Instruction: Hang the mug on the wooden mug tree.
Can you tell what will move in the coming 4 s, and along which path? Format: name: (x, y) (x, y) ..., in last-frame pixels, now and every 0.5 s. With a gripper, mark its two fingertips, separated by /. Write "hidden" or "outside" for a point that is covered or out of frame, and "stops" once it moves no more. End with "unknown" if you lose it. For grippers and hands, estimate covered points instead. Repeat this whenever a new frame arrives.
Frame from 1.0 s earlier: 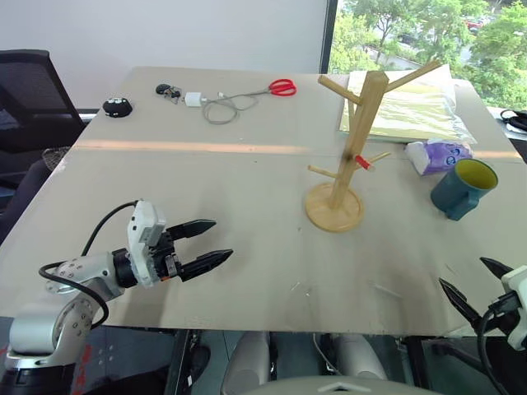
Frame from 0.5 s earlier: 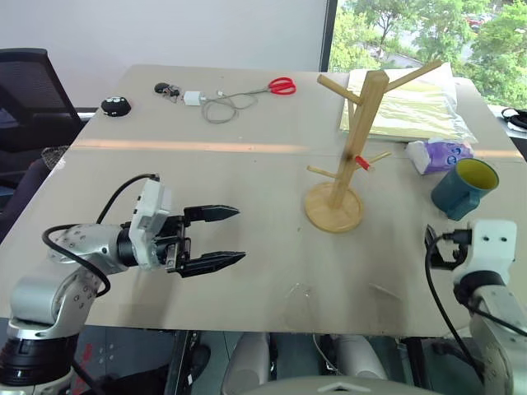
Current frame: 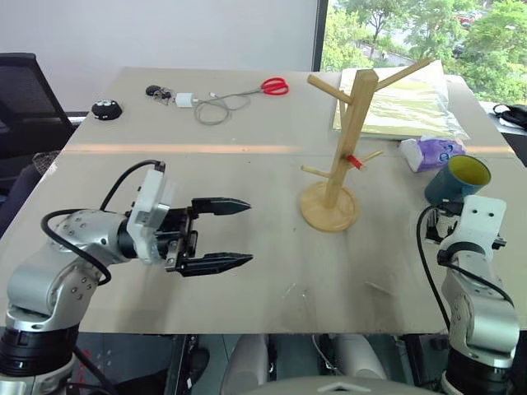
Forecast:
teal mug with yellow interior: (457, 186) (459, 187) (463, 188) (465, 191) (459, 197) (407, 218) (357, 198) (341, 191) (326, 188)
left gripper: (251, 207)/(253, 257) (253, 209)/(255, 259) (253, 209)/(256, 259) (246, 202)/(253, 250) (233, 190)/(242, 237) (213, 189)/(217, 234) (218, 196)/(219, 241) (200, 200)/(195, 248) (198, 201)/(197, 245)
right gripper: (468, 207)/(437, 210) (465, 205)/(456, 207) (474, 203)/(468, 206) (486, 201)/(480, 204) (489, 199)/(483, 204) (440, 198)/(436, 205) (390, 175)/(386, 182) (371, 168)/(368, 175) (378, 165)/(352, 189)

